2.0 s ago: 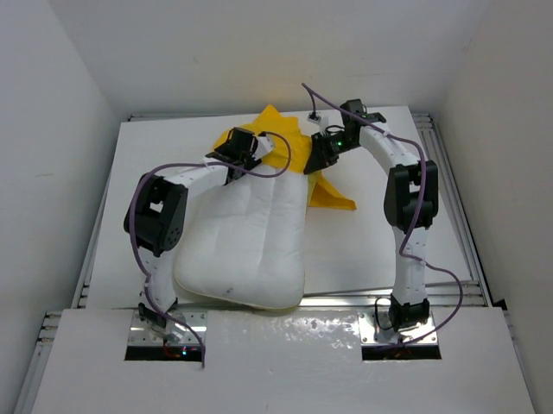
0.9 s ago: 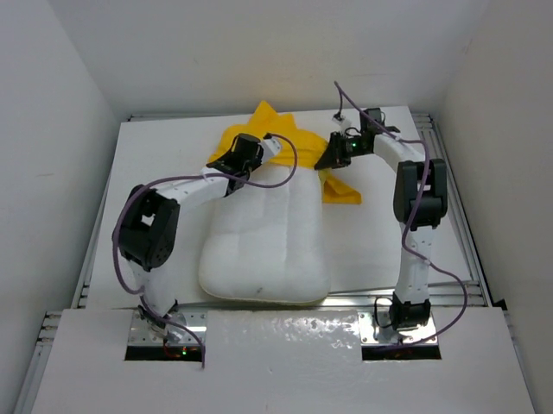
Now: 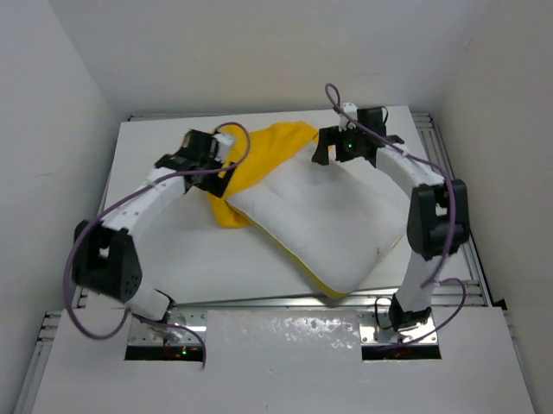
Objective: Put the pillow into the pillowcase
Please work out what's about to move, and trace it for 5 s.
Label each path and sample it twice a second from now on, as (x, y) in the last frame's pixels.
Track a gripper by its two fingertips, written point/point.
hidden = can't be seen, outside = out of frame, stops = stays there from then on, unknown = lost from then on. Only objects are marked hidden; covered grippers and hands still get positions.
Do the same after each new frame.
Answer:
white pillow: (317, 211) (317, 211) (311, 209) (305, 207) (283, 192) (275, 196) (276, 199) (277, 200) (277, 200) (274, 214) (276, 221)
yellow Pikachu pillowcase: (256, 161) (252, 160) (249, 157) (247, 155) (226, 156) (221, 159) (220, 163) (220, 164) (219, 164) (239, 162) (245, 163)
robot's left gripper: (198, 178)/(222, 191) (205, 216)/(228, 220) (227, 217)/(228, 217) (224, 211)/(225, 211) (232, 201)/(232, 202) (230, 218)/(239, 227) (218, 154)/(239, 177) (234, 131)/(256, 145) (250, 138)/(251, 138) (290, 139)/(291, 140) (295, 167)/(295, 168)
robot's right gripper: (312, 160)/(334, 154) (279, 222)/(295, 197) (275, 238)/(290, 212) (270, 216)/(271, 215) (245, 173)/(248, 172) (225, 194)/(243, 185) (262, 169)/(283, 158) (283, 144)/(305, 141) (284, 169)/(286, 169) (281, 181)/(282, 181) (290, 166)/(290, 166)

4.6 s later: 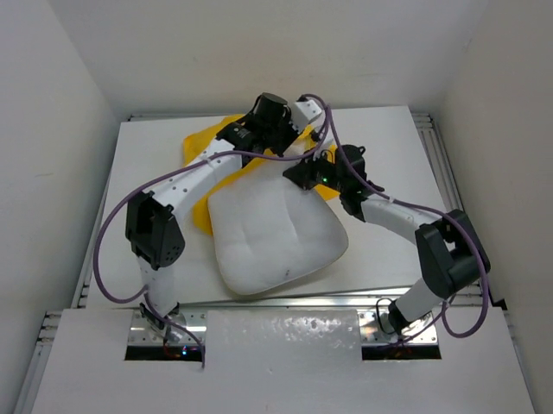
white pillow: (273, 218) (277, 222) (276, 228) (277, 230) (277, 230) (278, 229) (275, 218) (272, 204) stops
yellow Pikachu pillowcase: (245, 161) (245, 164) (229, 172) (226, 174) (234, 175) (247, 174) (259, 165) (263, 151) stops
robot's left gripper: (291, 143)/(292, 144) (295, 173)/(296, 175) (273, 170)/(274, 171) (276, 153)/(285, 165) (288, 160)/(289, 161) (304, 161)/(305, 162) (309, 187)/(309, 188) (271, 161)/(286, 187) (193, 178)/(212, 186) (203, 205)/(219, 212) (219, 208)/(220, 209)
robot's right gripper: (284, 172)/(285, 172) (294, 171)/(295, 171) (285, 174)/(306, 173) (296, 190)/(317, 191) (291, 201)/(291, 201) (293, 185)/(294, 184) (299, 179)/(300, 179) (303, 169)/(323, 168) (342, 151)/(366, 156) (334, 171)/(349, 173) (338, 193)/(339, 193)

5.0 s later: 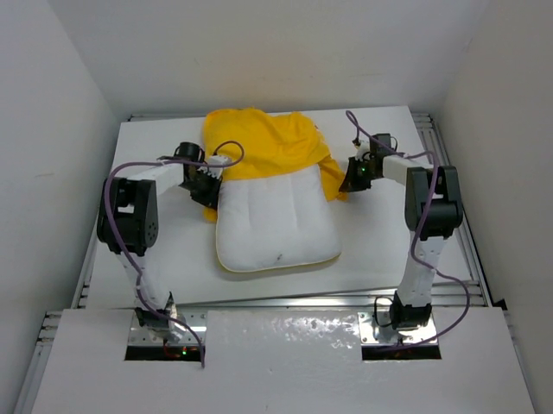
white pillow: (272, 204) (284, 194) (273, 161) (261, 129) (252, 96) (249, 59) (247, 42) (243, 64) (245, 84) (229, 111) (235, 118)
yellow Pikachu pillowcase: (264, 151) (259, 144) (255, 143) (250, 143) (244, 142) (231, 142) (230, 120) (240, 106) (249, 110) (233, 112) (241, 118)
robot's left gripper: (219, 208)/(220, 208) (213, 170)/(214, 170) (166, 148)/(167, 147) (174, 162)/(175, 162) (149, 93)/(150, 93) (125, 34)/(126, 34) (124, 21)/(125, 21) (147, 57)/(149, 57) (149, 42)/(151, 42) (120, 28)/(122, 28) (108, 15)/(110, 15)
robot's right gripper: (339, 191)/(340, 191) (327, 137)/(327, 137) (344, 106)/(344, 107) (322, 122)/(323, 123) (359, 52)/(360, 52) (368, 21)/(368, 22) (397, 14)/(397, 14) (384, 43)/(384, 43) (403, 21)/(404, 21) (413, 4)/(413, 4) outside

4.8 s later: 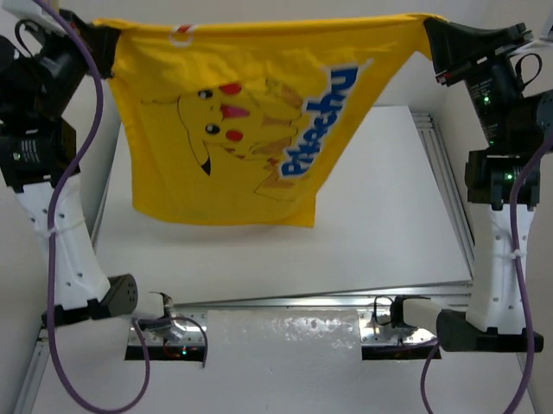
white pillow: (233, 116) (238, 121) (243, 125) (248, 134) (256, 156) (263, 175) (265, 176) (266, 176) (267, 173) (272, 169) (275, 168)
yellow Pikachu pillowcase: (240, 116) (244, 121) (248, 125) (250, 136) (247, 164) (245, 189) (247, 190) (248, 191) (249, 187) (255, 183) (256, 181)
robot's left gripper: (118, 25)/(119, 25) outside outside (176, 23)/(178, 23) (193, 66)/(195, 66) (135, 169)/(157, 174) (138, 202)/(159, 206) (163, 220)/(185, 218) (179, 213)/(180, 213) (169, 212)/(170, 212) (170, 203)/(180, 204)
robot's right gripper: (430, 17)/(431, 17) (428, 2)/(429, 2) (411, 7)/(412, 6) outside (371, 76)/(372, 76) (259, 220)/(259, 200) (200, 184)/(216, 169) (203, 224)/(220, 201) (213, 205)/(214, 204) (236, 186)/(237, 186) (229, 195)/(230, 195)

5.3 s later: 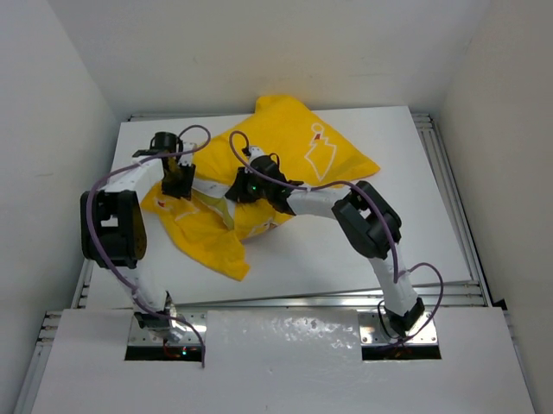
white pillow: (276, 168) (283, 164) (286, 164) (287, 164) (283, 166) (278, 170) (278, 170) (278, 170) (277, 171) (275, 174) (273, 177)
yellow Pikachu pillowcase: (257, 179) (262, 175) (265, 174) (267, 173) (265, 176) (259, 181) (259, 182) (259, 182) (258, 183) (256, 187) (255, 192)
robot's left gripper: (183, 198)/(191, 199) (189, 203)/(204, 203) (203, 193)/(204, 193) (196, 184)/(197, 184) (199, 176)/(200, 177) (202, 188)/(203, 189) (198, 194)/(199, 195) (194, 204)/(195, 204) (193, 205)/(194, 205) (185, 204)/(194, 206) (202, 215)/(208, 216)
robot's right gripper: (229, 194)/(230, 194) (230, 185)/(231, 185) (231, 182)/(231, 182) (236, 182)/(237, 182) (224, 190)/(225, 190) (231, 193)/(240, 183) (198, 222)/(205, 213) (206, 230)/(214, 220) (196, 215)/(203, 206) (200, 235)/(200, 235) (199, 234)/(199, 234)

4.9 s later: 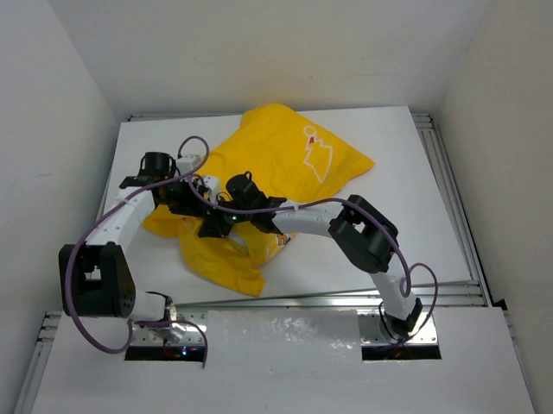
white pillow: (273, 177) (273, 177) (268, 178) (263, 173) (259, 156) (261, 160) (265, 169) (266, 174) (266, 174) (269, 178) (273, 183)
yellow Pikachu pillowcase: (255, 191) (255, 192) (250, 195) (245, 191) (245, 169) (247, 173) (250, 187) (247, 192) (247, 192) (253, 197) (261, 203)
robot's left gripper: (200, 213)/(209, 214) (194, 215)/(195, 215) (185, 214)/(186, 215) (177, 208)/(178, 208) (173, 211)/(174, 212) (187, 141)/(189, 141) (194, 170)/(195, 171) (195, 179)/(196, 180) (194, 177)/(195, 178) (184, 170)/(195, 177) (228, 200)/(231, 211)
robot's right gripper: (199, 234)/(199, 234) (206, 233)/(215, 217) (208, 220)/(226, 200) (211, 199)/(212, 198) (226, 167)/(226, 167) (214, 194)/(226, 186) (228, 208)/(236, 194) (233, 174)/(241, 165) (191, 216)/(198, 203) (213, 219)/(213, 219) (232, 220)/(232, 219)

